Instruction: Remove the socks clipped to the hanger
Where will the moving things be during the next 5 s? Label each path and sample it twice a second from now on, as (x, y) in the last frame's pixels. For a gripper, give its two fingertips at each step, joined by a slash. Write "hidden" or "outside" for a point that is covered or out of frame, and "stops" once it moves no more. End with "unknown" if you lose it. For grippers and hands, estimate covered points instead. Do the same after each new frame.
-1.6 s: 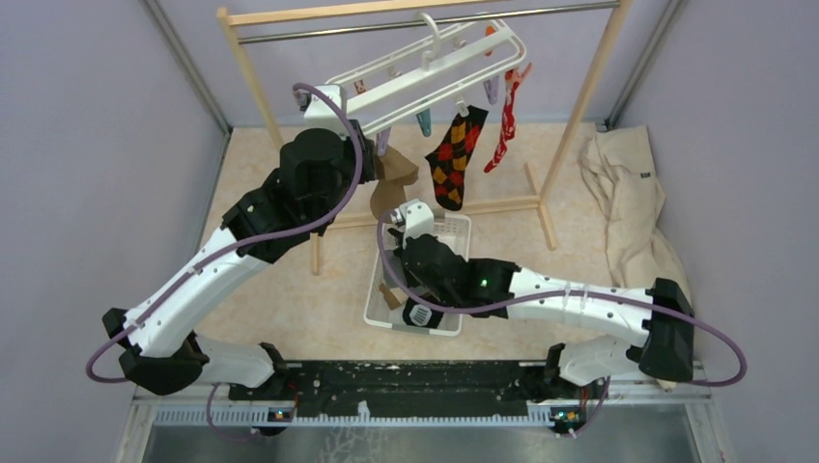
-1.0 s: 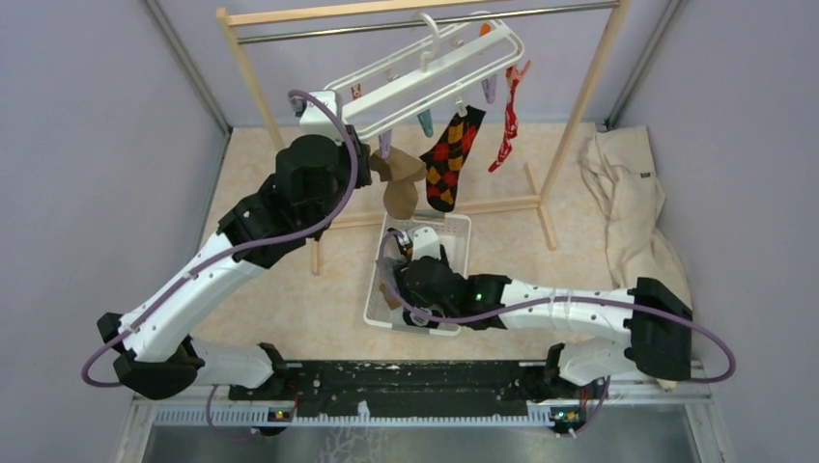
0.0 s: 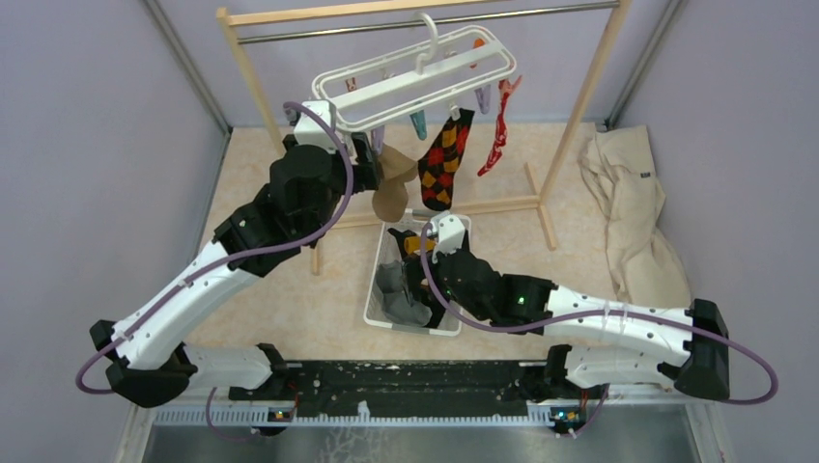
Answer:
red patterned sock: (496, 133) (502, 144) (508, 155) (502, 174) (494, 183) (494, 182) (498, 180) (503, 168) (509, 153) (508, 160) (506, 168)
black argyle sock: (443, 159) (441, 162) (440, 166) (437, 171) (430, 171) (431, 171) (435, 171) (440, 169) (444, 166) (441, 169) (437, 170)
tan sock: (392, 180) (381, 175) (371, 169) (372, 148) (371, 141) (372, 143) (373, 146) (377, 155) (381, 164) (379, 159) (375, 152)
robot's left gripper: (334, 153)/(375, 152) (326, 167)/(370, 165) (322, 206)/(364, 206) (331, 244)/(368, 248) (325, 259)/(361, 264) (326, 266)/(361, 269) (327, 272)/(362, 273) (339, 271)/(373, 272) (346, 261)/(382, 264) (358, 246)/(394, 248) (360, 244)/(395, 248)
robot's right gripper: (399, 276)/(435, 257) (400, 278)/(436, 258) (407, 286)/(442, 267) (432, 294)/(464, 278) (435, 299)/(469, 285) (438, 270)/(473, 263) (465, 255)/(501, 256) (471, 256)/(510, 256) (463, 254)/(504, 252) (466, 255)/(507, 252) (486, 235)/(524, 242)

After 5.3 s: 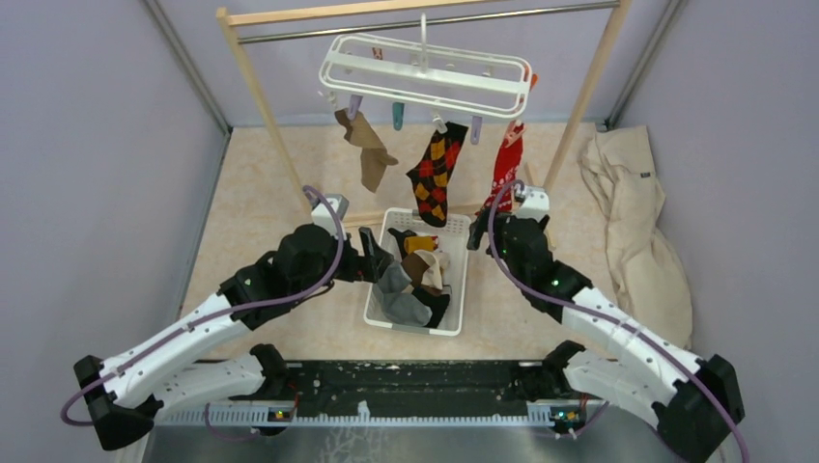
red patterned sock: (505, 170) (506, 164) (507, 159) (510, 172) (498, 182) (483, 191) (475, 198) (470, 203) (467, 209) (467, 214) (459, 221)
black argyle sock: (435, 173) (438, 171) (440, 170) (448, 167) (440, 168) (428, 171) (425, 172) (424, 172) (422, 174) stops
tan sock: (369, 148) (369, 152) (370, 156) (379, 160) (374, 146) (367, 128) (367, 120) (369, 115) (370, 111) (370, 108) (370, 103)
robot's left gripper: (359, 252)/(392, 256) (363, 254)/(395, 260) (363, 254)/(395, 260) (368, 240)/(401, 247) (396, 226)/(426, 236) (412, 215)/(443, 224) (416, 220)/(449, 225) (429, 225)/(463, 228) (432, 209)/(466, 215) (420, 216)/(452, 226) (418, 209)/(451, 219)
robot's right gripper: (473, 224)/(510, 229) (461, 190)/(497, 199) (485, 189)/(500, 194) (502, 199)/(502, 199) (487, 211)/(487, 211) (471, 223)/(471, 223) (462, 229)/(462, 229) (457, 233)/(457, 233) (460, 239)/(461, 239) (463, 245)/(463, 245) (449, 253)/(449, 253)

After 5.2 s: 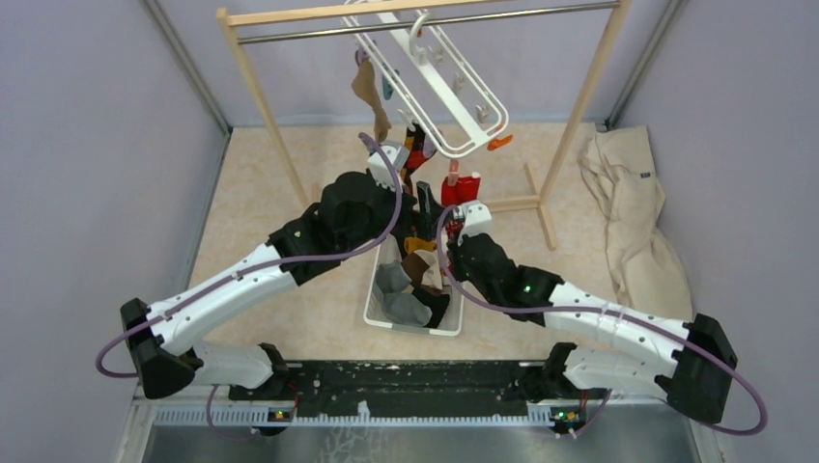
robot's left gripper: (419, 200)/(452, 212) (424, 156)/(450, 171) (441, 155)/(462, 176) (441, 152)/(458, 179) (458, 151)/(471, 179) (463, 146)/(475, 174) (443, 149)/(464, 172) (402, 163)/(429, 183) (425, 174)/(438, 204) (447, 169)/(458, 198) (456, 158)/(465, 189)

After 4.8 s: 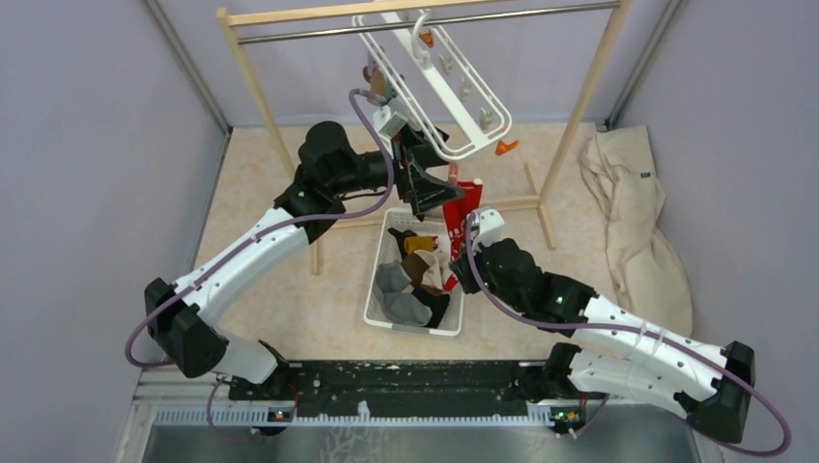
white clip hanger: (433, 79) (435, 81) (433, 81) (433, 81) (435, 80) (436, 79) (438, 79) (439, 78) (433, 77) (433, 77) (451, 81)
red patterned sock: (459, 231) (459, 230) (460, 234) (461, 237) (461, 237) (461, 237) (459, 238) (458, 239) (447, 267) (435, 286) (425, 295)
robot's left gripper: (454, 161)/(464, 191) (459, 155)/(467, 188) (467, 155)/(471, 189) (470, 153)/(472, 188) (478, 155)/(482, 190) (479, 148)/(487, 180) (483, 150)/(495, 181) (485, 152)/(493, 174) (491, 160)/(491, 160) (488, 159)/(490, 163) (477, 155)/(485, 172)
robot's right gripper: (452, 263)/(452, 263) (449, 263)/(449, 263) (443, 267)/(443, 267) (444, 271)/(444, 271) (442, 272)/(442, 272) (442, 272)/(442, 272) (440, 274)/(441, 274) (441, 273)/(441, 273) (443, 274)/(443, 274) (439, 275)/(440, 275) (418, 285)/(418, 285)

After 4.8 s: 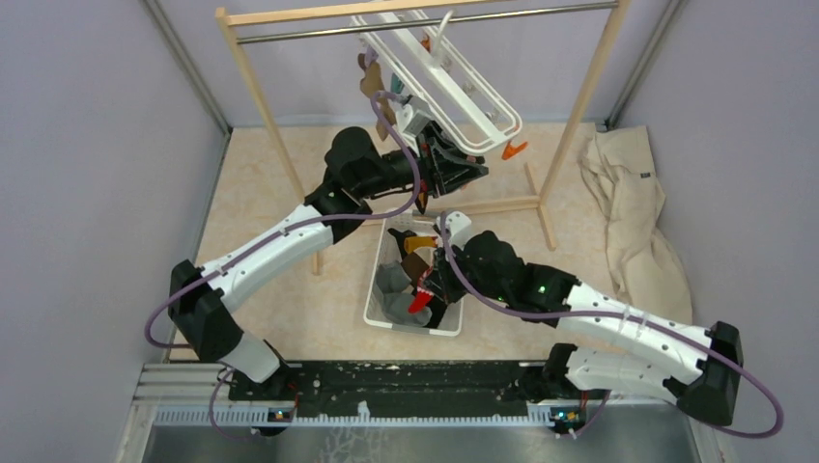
white clip hanger: (436, 78) (469, 85) (463, 84) (460, 80) (455, 72) stops
black argyle sock: (429, 168) (450, 173) (458, 171) (462, 164) (466, 162) (475, 171) (459, 163) (449, 160) (454, 170) (451, 172) (453, 180)
tan sock: (376, 96) (406, 133) (405, 139) (401, 149) (404, 161) (419, 169) (410, 160) (398, 149) (389, 139) (392, 146) (392, 147)
robot's left gripper: (483, 158)/(487, 167) (468, 157)/(479, 179) (448, 163)/(462, 190) (419, 155)/(441, 180) (396, 164)/(423, 182) (376, 177)/(404, 193) (374, 183)/(401, 198) (374, 186)/(401, 201) (374, 184)/(401, 200) (374, 186)/(401, 203) (375, 190)/(404, 208)
robot's right gripper: (422, 281)/(423, 281) (423, 299)/(426, 298) (418, 307)/(438, 296) (412, 280)/(442, 260) (434, 212)/(450, 203) (461, 160)/(478, 157) (455, 218)/(486, 209) (449, 208)/(479, 199) (444, 195)/(445, 195) (454, 184)/(455, 184) (454, 212)/(454, 212)

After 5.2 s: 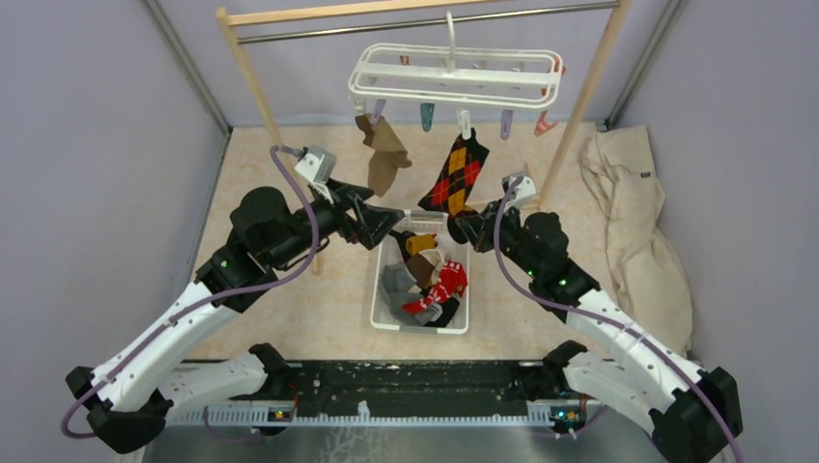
black argyle sock: (457, 184) (457, 187) (458, 188) (460, 190) (464, 193) (465, 192) (466, 191) (468, 192) (468, 194) (464, 196) (456, 202)
tan sock: (384, 153) (404, 155) (399, 158) (388, 148) (397, 150) (390, 148) (395, 154) stops
robot's left gripper: (375, 192)/(403, 211) (379, 196)/(406, 216) (382, 209)/(408, 227) (381, 248)/(407, 261) (384, 258)/(408, 270) (388, 258)/(411, 269) (393, 245)/(415, 258) (405, 218)/(426, 234) (423, 178)/(444, 198) (439, 159)/(461, 177) (445, 133)/(471, 148)
robot's right gripper: (458, 217)/(458, 217) (459, 224)/(459, 224) (460, 229)/(460, 228) (459, 239)/(459, 239) (459, 245)/(459, 245) (459, 245)/(460, 245) (461, 245)/(461, 245) (457, 241)/(457, 241) (455, 245)/(455, 245) (451, 243)/(451, 243) (438, 251)/(439, 251)

